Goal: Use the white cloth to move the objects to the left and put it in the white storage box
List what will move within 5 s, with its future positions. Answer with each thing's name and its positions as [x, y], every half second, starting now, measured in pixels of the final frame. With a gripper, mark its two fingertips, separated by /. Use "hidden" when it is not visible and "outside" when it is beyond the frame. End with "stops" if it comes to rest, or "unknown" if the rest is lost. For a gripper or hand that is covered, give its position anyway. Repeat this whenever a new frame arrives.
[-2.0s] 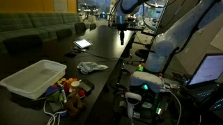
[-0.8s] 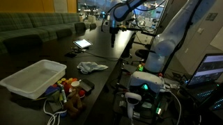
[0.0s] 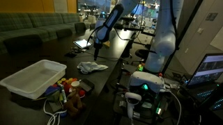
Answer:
white cloth: [91, 67] [91, 67] [91, 67] [91, 67] [91, 67] [95, 68] [101, 70] [102, 75] [100, 82] [96, 87] [91, 92]
brown plush toy: [74, 104] [74, 104] [74, 104] [74, 104] [74, 104] [74, 104] [74, 104] [74, 104] [74, 105] [65, 112] [57, 118]
paper cup: [76, 86] [76, 86] [76, 86] [76, 86] [76, 86] [76, 86] [76, 86] [76, 86] [75, 86] [69, 91] [61, 98]
dark rectangular block: [86, 86] [86, 86] [86, 86] [86, 86] [86, 86] [86, 86] [86, 86] [86, 86] [86, 87] [79, 94] [72, 101]
small red round toy: [82, 93] [82, 93] [82, 93] [82, 93] [82, 93] [82, 93] [82, 93] [82, 93] [80, 94] [73, 102] [65, 111]
white cable: [53, 114] [53, 114] [53, 114] [53, 114] [53, 114] [53, 114] [53, 114] [53, 114] [53, 114] [41, 119] [24, 123]
green fabric item: [54, 98] [54, 98] [54, 98] [54, 98] [54, 98] [54, 98] [54, 98] [54, 98] [54, 98] [43, 102] [31, 108]
flat blue item: [52, 90] [52, 90] [52, 90] [52, 90] [52, 90] [52, 90] [52, 90] [52, 90] [52, 90] [46, 93] [40, 95]
large red lid: [67, 88] [67, 88] [67, 88] [67, 88] [67, 88] [67, 88] [67, 88] [67, 88] [67, 88] [60, 93] [50, 100]
white and green marker: [64, 95] [64, 95] [64, 95] [64, 95] [64, 95] [64, 95] [64, 95] [64, 96] [63, 96] [55, 105] [43, 116]
gripper: [96, 56]/[95, 60] [93, 62]/[92, 67] [92, 64]/[91, 68] [91, 65]/[90, 70] [92, 67]/[90, 71] [95, 69]/[95, 70] [103, 72]/[103, 73] [105, 77]/[105, 78] [101, 84]/[102, 85] [97, 89]/[97, 90] [91, 93]/[91, 94]

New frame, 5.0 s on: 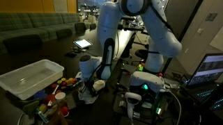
white cloth: [91, 92] [86, 100] [79, 108] [78, 109] [82, 105] [86, 96] [91, 83] [95, 70] [92, 70] [87, 73] [82, 77]
brown plush toy: [57, 118] [46, 122] hidden hidden hidden hidden hidden hidden hidden hidden hidden
paper cup: [61, 98] [52, 105] [42, 114] [36, 118] stops
dark rectangular block: [72, 101] [64, 110] [56, 117] [53, 120] stops
small red round toy: [65, 111] [55, 120] hidden hidden hidden hidden hidden hidden hidden hidden hidden
green fabric item: [31, 108] [21, 112] [14, 114] [12, 115] stops
flat blue item: [40, 95] [37, 97] [36, 99] stops
large red lid: [50, 100] [41, 105] [35, 108] [33, 109] stops
white and green marker: [43, 116] [33, 119] [25, 121] [22, 122] stops
gripper: [91, 93]/[91, 94] [86, 100]/[87, 101] [80, 110]/[80, 111] [71, 115]/[72, 117] [82, 109]/[82, 110] [94, 92]/[94, 92] [100, 77]/[100, 78] [98, 67]/[98, 68] [91, 69]/[90, 69] [86, 74]/[86, 74] [81, 80]/[81, 80]

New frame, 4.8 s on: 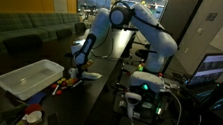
white cloth: [84, 74] [79, 82] [74, 90] [69, 98] [63, 107] [57, 115] [54, 114] [65, 103] [81, 88] [89, 79] [87, 78]
paper cup: [35, 118] [35, 118] [34, 119] [33, 119] [28, 122] [20, 124] [17, 124] stops
green fabric item: [11, 115] [11, 115] [11, 115] [11, 115] [8, 115] [6, 115] stops
large red lid: [33, 109] [33, 109] [33, 110] [32, 110] [28, 112] [23, 114] stops
yellow tub with orange lid: [70, 82] [65, 89] [58, 97] [51, 106] [43, 114] [35, 120] [33, 120] [37, 117] [38, 117] stops
black-capped marker: [56, 90] [52, 91] [50, 92] [49, 92] hidden hidden hidden [48, 93] stops
green-capped marker: [77, 84] [76, 91] [72, 101] [68, 112] hidden hidden hidden [69, 122] [69, 122] [68, 122] [68, 122]
orange disc: [59, 92] [55, 94] hidden hidden hidden hidden hidden [45, 101] stops
orange disc: [75, 80] [74, 88] [69, 98] [63, 109] hidden hidden hidden [61, 118] stops
gripper: [84, 77]/[83, 77] [78, 84]/[78, 85] [75, 92]/[74, 92] [69, 101]/[68, 102] [61, 111]/[60, 112] [53, 118]/[52, 119] [47, 119]/[46, 120] [62, 105]/[61, 106] [82, 89]/[82, 90] [91, 80]/[90, 80] [87, 77]/[86, 77]

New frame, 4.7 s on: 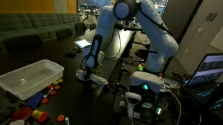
white cloth: [91, 77] [85, 78] [80, 79] [75, 79] [72, 82] [70, 86] [65, 95] [61, 104] [59, 107] [62, 99] [66, 90]
white storage box: [31, 78] [31, 79] [30, 79] [30, 79] [26, 81] [22, 82] stops
flat blue item: [34, 100] [34, 100] [34, 100] [34, 100] [34, 100] [33, 101] [31, 101] [30, 102] stops
yellow tub with orange lid: [40, 116] [39, 116] [39, 117] [38, 117] [39, 116] [39, 117] [39, 117] [36, 121] stops
black-capped marker: [48, 93] [48, 93] [48, 93] [48, 93] [48, 93] [45, 96] [41, 100] hidden hidden hidden [38, 99]
yellow disc: [56, 83] [56, 83] [56, 83] [56, 83] [53, 85] [50, 87] [48, 89] [46, 89] hidden hidden hidden
yellow disc: [60, 81] [60, 81] [60, 81] [59, 81] [57, 84] hidden hidden hidden hidden hidden [42, 110]
orange disc: [50, 86] [50, 86] [50, 86] [50, 86] [49, 87] [44, 90] [41, 91] stops
orange disc: [45, 101] [45, 101] [45, 101] [45, 101] [45, 101] [45, 101] [42, 108] [35, 114] [32, 113] stops
gripper: [91, 79]/[90, 79] [84, 76]/[83, 77] [77, 77]/[76, 77] [72, 80]/[71, 80] [70, 83]/[69, 83] [67, 87]/[66, 88] [63, 96]/[62, 97] [59, 108]/[58, 109] [57, 112]/[56, 113] [61, 100]/[60, 101] [66, 88]/[65, 89]

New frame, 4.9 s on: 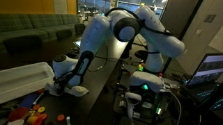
white cloth: [66, 90] [66, 88] [65, 86] [65, 84] [62, 84] [58, 91] [52, 99] [47, 105] [46, 100] [50, 84] [54, 68]
flat blue item: [28, 102] [28, 102] [28, 102] [28, 102] [28, 102] [27, 103] [21, 108] [13, 114] stops
large red lid: [18, 115] [18, 115] [18, 115] [18, 115] [18, 115] [17, 116] [12, 120] [5, 124] hidden hidden hidden
yellow tub with orange lid: [35, 121] [35, 121] [35, 121] [35, 121] [35, 121] [35, 121] [33, 122] [30, 123] stops
black-capped marker: [38, 99] [38, 99] [38, 99] [38, 99] [37, 100] [34, 105] [28, 112] [20, 118] [19, 119] [19, 118] [20, 117]
yellow disc: hidden hidden hidden [47, 89] [47, 89] hidden hidden hidden hidden hidden [30, 107]
yellow disc: [42, 110] [42, 110] [42, 110] [42, 110] [42, 110] [42, 110] [42, 112] [42, 115] stops
orange disc: [41, 91] [41, 91] [41, 91] [41, 91] [41, 91] hidden hidden [26, 98] [23, 100] stops
orange disc: [32, 113] [32, 113] [32, 113] [32, 113] [32, 113] [31, 114] [29, 116] [25, 119] stops
gripper: [65, 89]/[64, 90] [68, 83]/[68, 84] [67, 84]/[66, 85] [63, 82]/[62, 82] [63, 81]/[62, 82] [58, 87]/[58, 88] [51, 101]/[50, 102] [44, 109]/[43, 110] [44, 102]/[43, 103] [51, 89]/[50, 90] [58, 66]/[58, 67]

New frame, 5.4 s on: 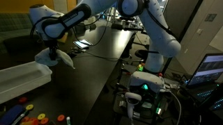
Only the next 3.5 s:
white cloth: [53, 58] [45, 62] [33, 56] [21, 50] [18, 73] [17, 83] stops
gripper: [57, 57]/[57, 58] [50, 61]/[50, 62] [38, 62]/[37, 62] [25, 52]/[24, 52] [23, 57]/[17, 59] [35, 53]/[26, 57] [53, 45]/[48, 49] [65, 45]/[60, 49]

